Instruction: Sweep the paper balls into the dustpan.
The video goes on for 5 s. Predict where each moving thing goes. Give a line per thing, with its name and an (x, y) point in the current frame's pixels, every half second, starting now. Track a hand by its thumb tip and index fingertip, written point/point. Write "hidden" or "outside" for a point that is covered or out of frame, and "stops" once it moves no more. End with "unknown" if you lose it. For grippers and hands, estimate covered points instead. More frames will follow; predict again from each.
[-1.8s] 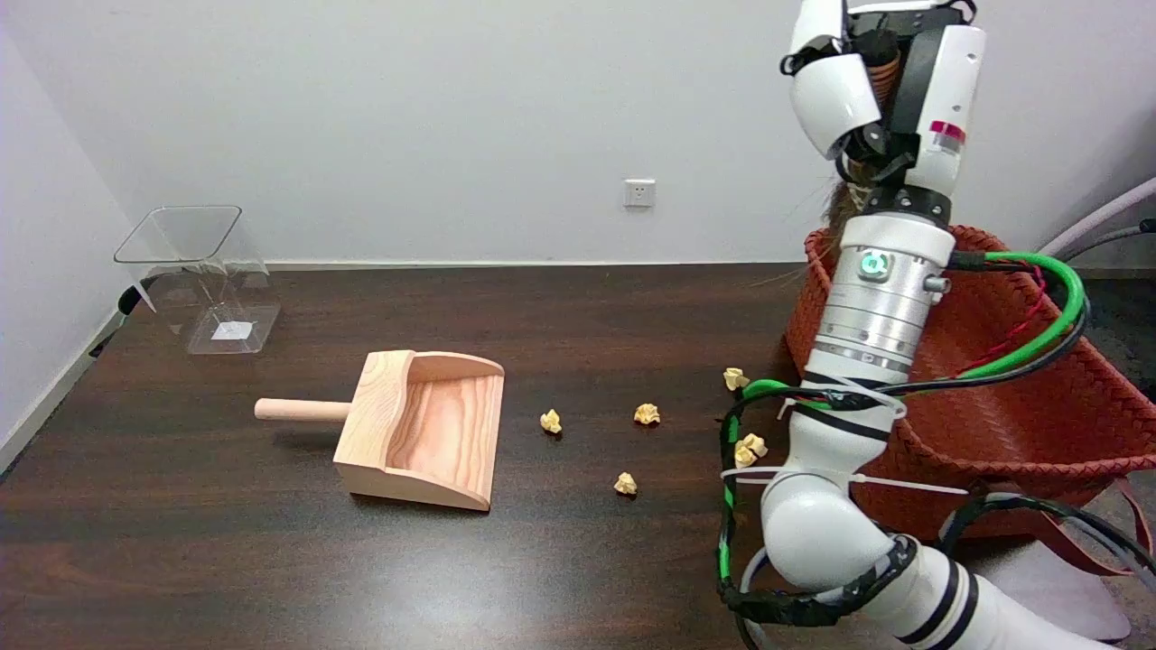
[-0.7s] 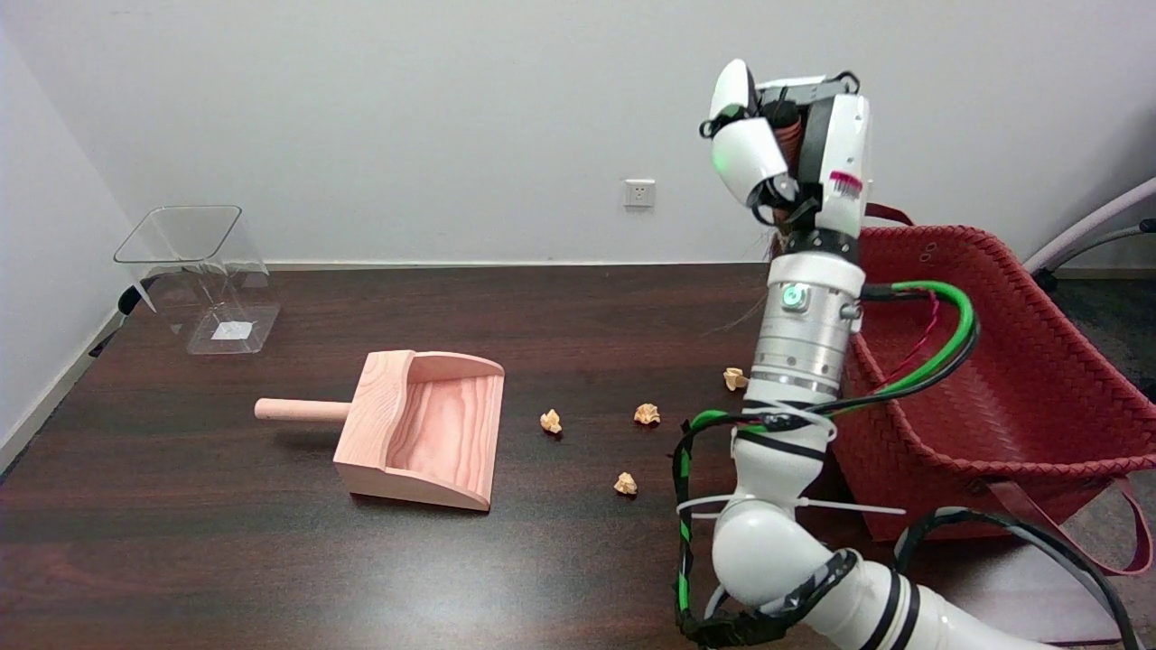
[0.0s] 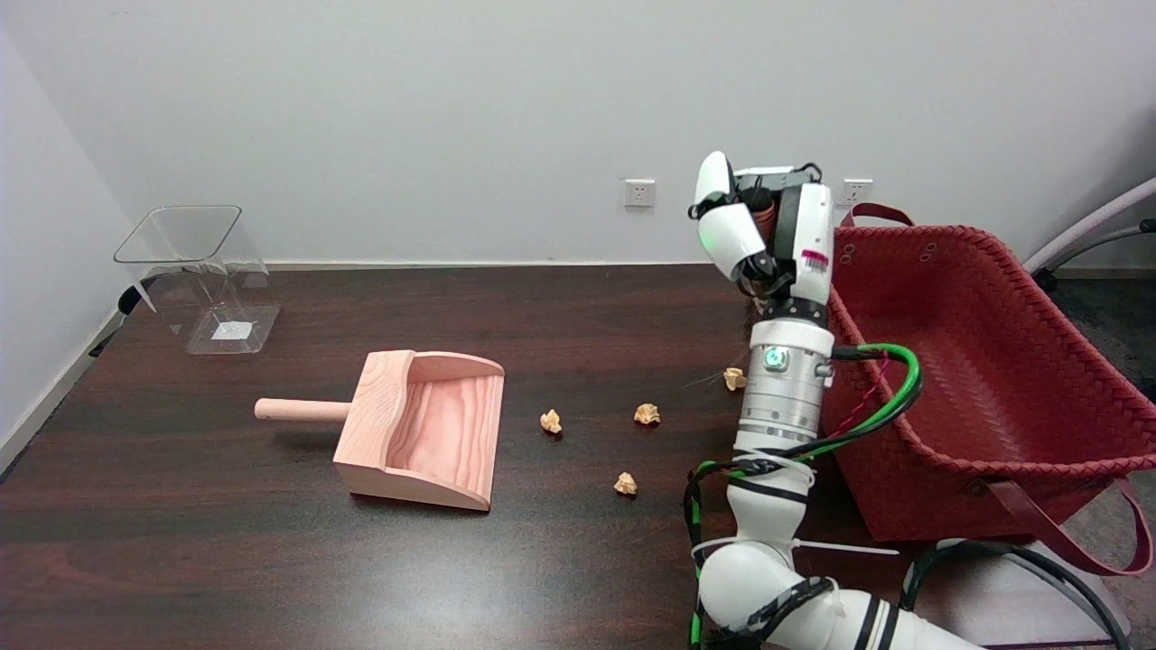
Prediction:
brown bristle hand broom: (768, 305) (768, 338) (772, 345) (764, 355) (739, 366) (702, 372) (662, 374) (624, 372) (594, 369) (576, 367) (597, 355)
crumpled yellow paper ball: (647, 415) (647, 415) (647, 415) (647, 415) (647, 415) (647, 415) (647, 415) hidden hidden hidden (558, 428)
crumpled yellow paper ball: (735, 379) (735, 379) (735, 379) (735, 379) hidden hidden hidden hidden hidden hidden (557, 404)
crumpled yellow paper ball: hidden (744, 455) (744, 455) hidden hidden hidden hidden hidden (625, 487) hidden hidden
five-fingered robot hand: (715, 157)/(735, 249) (710, 202)/(732, 283) (714, 213)/(733, 289) (703, 225)/(723, 297) (674, 238)/(695, 309) (635, 240)/(657, 315) (596, 237)/(617, 316) (558, 231)/(578, 313) (526, 223)/(547, 307) (508, 217)/(529, 303) (559, 199)/(564, 295)

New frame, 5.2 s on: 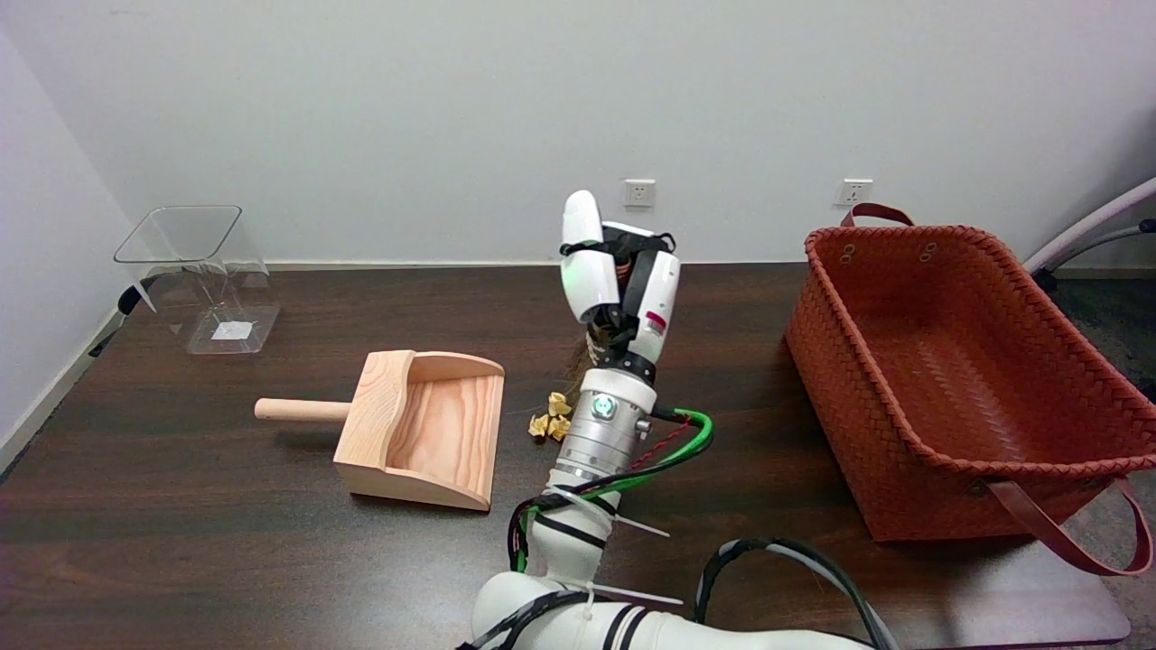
brown bristle hand broom: (607, 350) (625, 336) (639, 351) (653, 366) (642, 376) (596, 376) (552, 373) (528, 355) (522, 327) (547, 307) (589, 330)
crumpled yellow paper ball: (538, 426) (538, 426) (538, 426) (538, 426) (538, 426) hidden hidden hidden (497, 428) stops
crumpled yellow paper ball: (558, 428) (558, 428) (558, 428) (558, 428) (558, 428) hidden hidden hidden hidden hidden (522, 433)
crumpled yellow paper ball: hidden (558, 478) (558, 478) (558, 478) (558, 478) hidden hidden hidden hidden (504, 482) (504, 482)
crumpled yellow paper ball: (558, 404) (558, 404) (558, 404) (558, 404) (558, 404) hidden hidden hidden hidden hidden (529, 412)
crumpled yellow paper ball: hidden hidden hidden hidden (580, 482) (580, 482) (580, 482) hidden hidden hidden (513, 469)
crumpled yellow paper ball: hidden hidden hidden hidden (582, 459) hidden hidden hidden hidden (506, 453) (506, 453)
five-fingered robot hand: (582, 195)/(580, 292) (594, 175)/(592, 278) (591, 200)/(597, 293) (587, 225)/(601, 309) (563, 239)/(584, 317) (508, 237)/(535, 315) (460, 230)/(492, 311) (450, 203)/(477, 294) (486, 172)/(493, 283) (508, 143)/(511, 264) (513, 175)/(536, 271)

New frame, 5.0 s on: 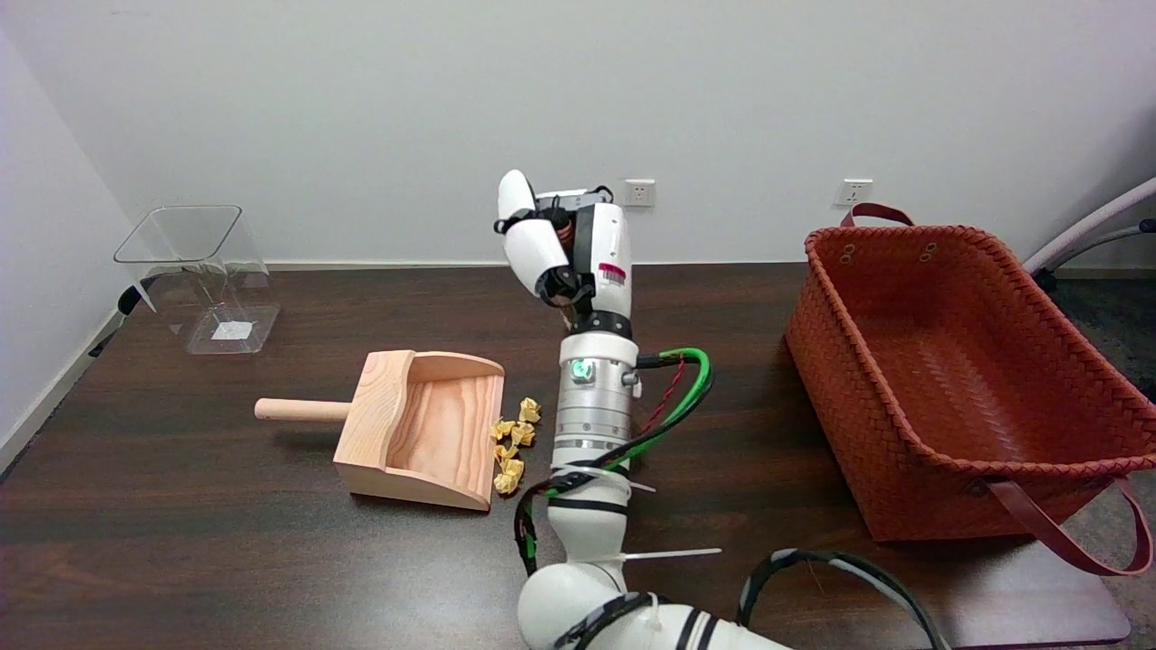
brown bristle hand broom: (589, 330) (600, 356) (567, 372) (524, 359) (491, 330) (496, 305) (514, 308) (527, 352) (524, 378) (509, 385) (499, 356)
crumpled yellow paper ball: (502, 430) (502, 430) (502, 430) (499, 432) (441, 428) stops
crumpled yellow paper ball: (522, 433) (522, 433) (522, 433) hidden (453, 448) stops
crumpled yellow paper ball: (529, 412) (529, 412) (529, 412) hidden (471, 441) stops
crumpled yellow paper ball: (506, 453) (506, 453) (506, 453) hidden (466, 459) stops
five-fingered robot hand: (513, 175)/(536, 271) (504, 217)/(531, 298) (470, 238)/(500, 312) (437, 218)/(466, 302) (453, 172)/(462, 285) (474, 135)/(471, 254) (451, 147)/(473, 256) (431, 202)/(465, 293) (417, 240)/(451, 319) (406, 249)/(441, 327) (433, 208)/(459, 312)

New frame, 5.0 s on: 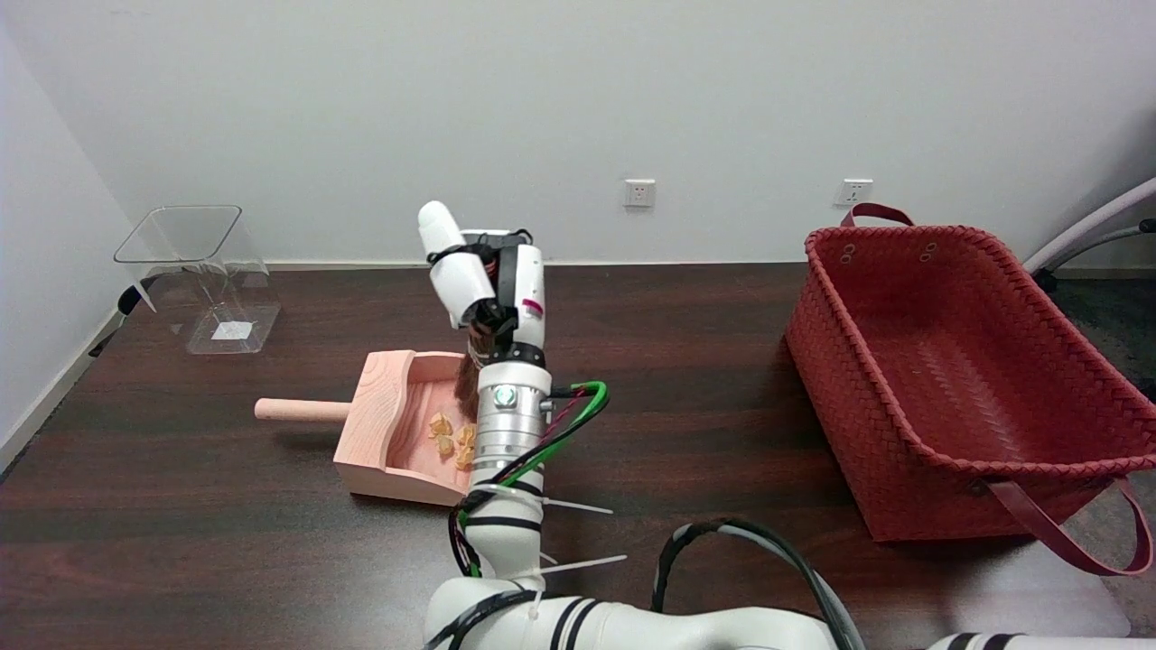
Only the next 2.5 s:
brown bristle hand broom: (499, 356) (495, 336) (499, 307) (510, 278) (541, 259) (587, 240)
crumpled yellow paper ball: (466, 459) (421, 451) stops
five-fingered robot hand: (433, 208)/(459, 312) (499, 168)/(484, 282) (506, 132)/(489, 250) (489, 97)/(487, 222) (495, 83)/(510, 209) (529, 63)/(549, 191)

